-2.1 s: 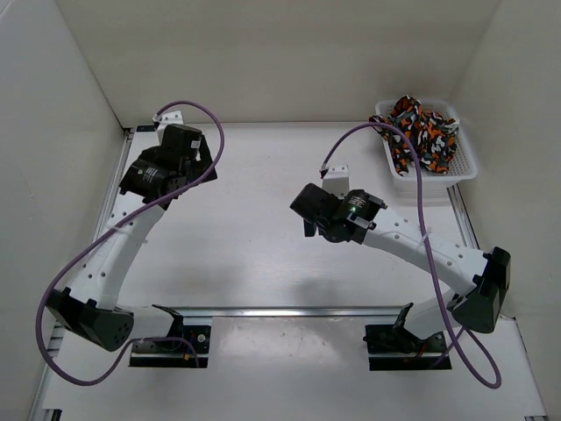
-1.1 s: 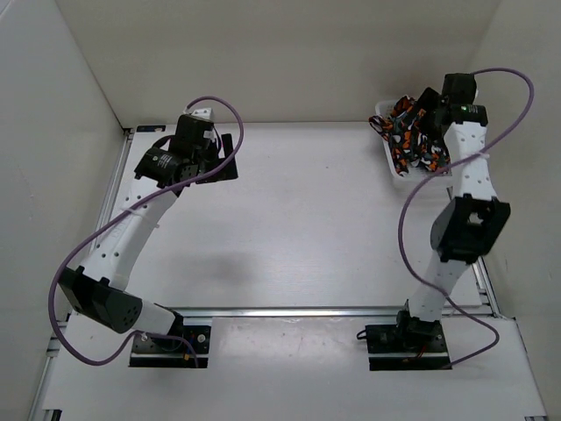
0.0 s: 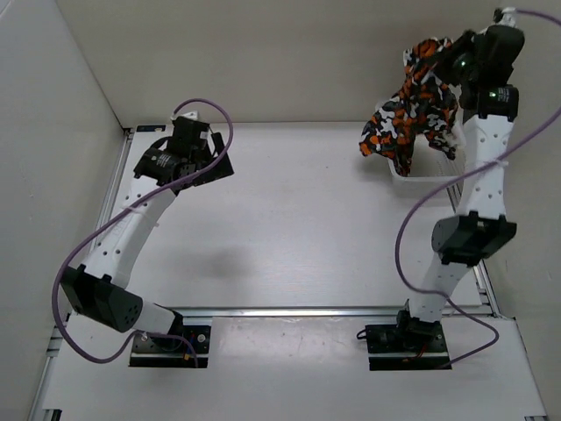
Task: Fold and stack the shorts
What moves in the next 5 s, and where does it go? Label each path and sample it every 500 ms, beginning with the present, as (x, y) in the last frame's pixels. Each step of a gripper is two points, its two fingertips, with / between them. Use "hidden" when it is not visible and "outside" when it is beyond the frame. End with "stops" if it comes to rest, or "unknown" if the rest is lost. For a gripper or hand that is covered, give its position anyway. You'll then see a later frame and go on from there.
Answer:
orange camouflage shorts: (415, 111) (326, 135) (266, 222) (266, 222) (264, 220) (253, 209) (255, 226) (267, 233) (267, 233) (273, 223) (285, 202)
robot's left gripper: (198, 179)/(227, 170) (157, 157)/(186, 140) (183, 201)/(212, 190) (212, 239)/(236, 230) (234, 228)/(234, 228) (189, 166)/(189, 166) (209, 148)/(235, 138) (191, 225)/(218, 214) (217, 263)/(223, 259) (232, 237)/(237, 235) (233, 186)/(252, 181)
robot's right gripper: (426, 58)/(426, 58) (362, 44)/(362, 44) (339, 181)/(353, 186) (291, 253)/(317, 250) (300, 231)/(300, 231) (350, 186)/(350, 186) (335, 154)/(363, 155) (352, 207)/(377, 215) (343, 252)/(360, 264) (343, 251)/(346, 253) (346, 244)/(346, 244)

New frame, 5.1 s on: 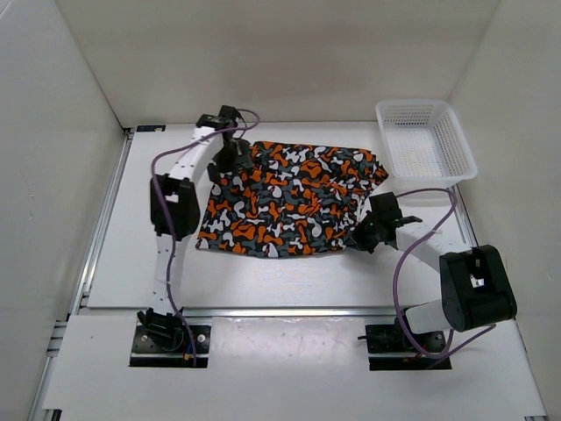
orange camouflage shorts: (287, 198) (287, 198) (287, 198) (290, 190) (286, 171) (266, 181) (259, 228) (275, 243) (275, 238) (273, 235) (277, 240)
robot's left gripper: (222, 185)/(246, 178) (185, 252)/(209, 236) (196, 259)/(216, 244) (212, 235)/(212, 235) (180, 146)/(180, 146) (123, 117)/(123, 117) (99, 134)/(99, 134) (192, 131)/(192, 131) (193, 111)/(193, 111) (190, 176)/(190, 176) (211, 252)/(211, 252)
robot's right gripper: (346, 243)/(346, 243) (347, 240)/(347, 240) (347, 240)/(347, 240) (349, 241)/(349, 241) (355, 164)/(355, 164) (392, 142)/(392, 142) (409, 168)/(409, 168) (356, 181)/(356, 181) (336, 159)/(336, 159) (345, 179)/(345, 179) (362, 212)/(362, 212)

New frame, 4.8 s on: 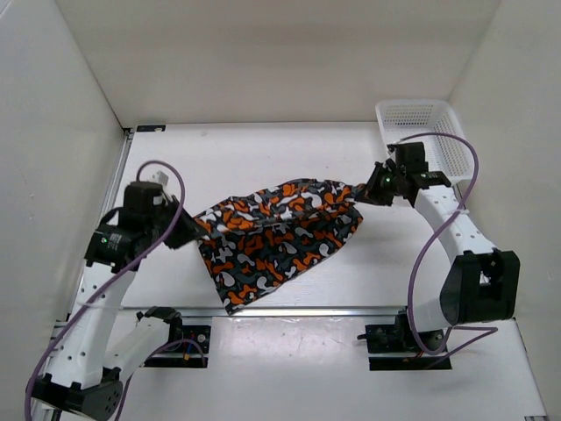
orange camouflage shorts: (275, 237) (278, 243) (277, 243) (277, 243) (277, 243) (274, 244) (264, 243) (262, 243) (265, 241) (271, 236) (270, 232)
robot's left gripper: (205, 230)/(205, 230) (199, 271)/(222, 253) (196, 242)/(205, 236) (192, 232)/(208, 223) (198, 234)/(203, 232) (195, 227)/(195, 227) (168, 216)/(189, 205) (173, 242)/(196, 228) (191, 261)/(206, 251) (208, 234)/(208, 234) (196, 208)/(213, 201)
robot's right gripper: (357, 198)/(357, 198) (360, 221)/(376, 228) (363, 222)/(383, 231) (364, 223)/(384, 232) (364, 222)/(384, 231) (364, 221)/(384, 229) (363, 220)/(384, 230) (348, 221)/(365, 232) (349, 228)/(349, 228) (350, 251)/(359, 257) (351, 252)/(370, 264)

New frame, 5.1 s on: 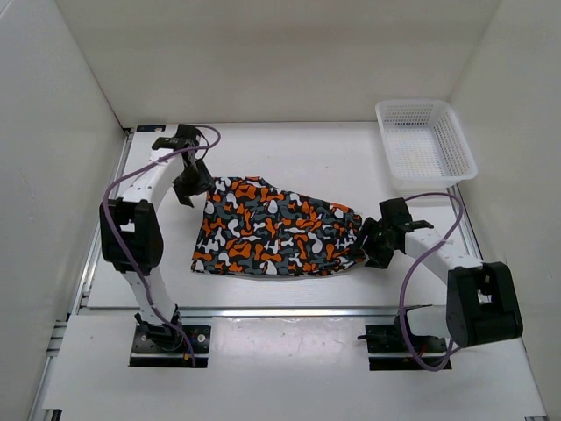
orange camouflage shorts: (269, 231) (272, 226) (280, 223) (285, 221) (270, 224) (266, 223) (266, 223) (263, 223) (255, 222) (247, 219) (247, 219)
robot's left gripper: (194, 206)/(211, 198) (190, 235)/(205, 228) (214, 246)/(214, 246) (229, 242)/(229, 242) (229, 244)/(229, 244) (197, 237)/(217, 225) (219, 214)/(223, 213) (246, 208)/(252, 208) (228, 199)/(230, 198) (192, 212)/(218, 203) (168, 220)/(195, 206)
robot's right gripper: (349, 252)/(366, 263) (363, 249)/(363, 249) (381, 222)/(381, 222) (330, 191)/(330, 191) (265, 212)/(265, 212) (232, 216)/(255, 201) (318, 203)/(325, 203) (340, 219)/(349, 220) (343, 219)/(353, 220) (328, 226)/(353, 228) (320, 222)/(347, 222)

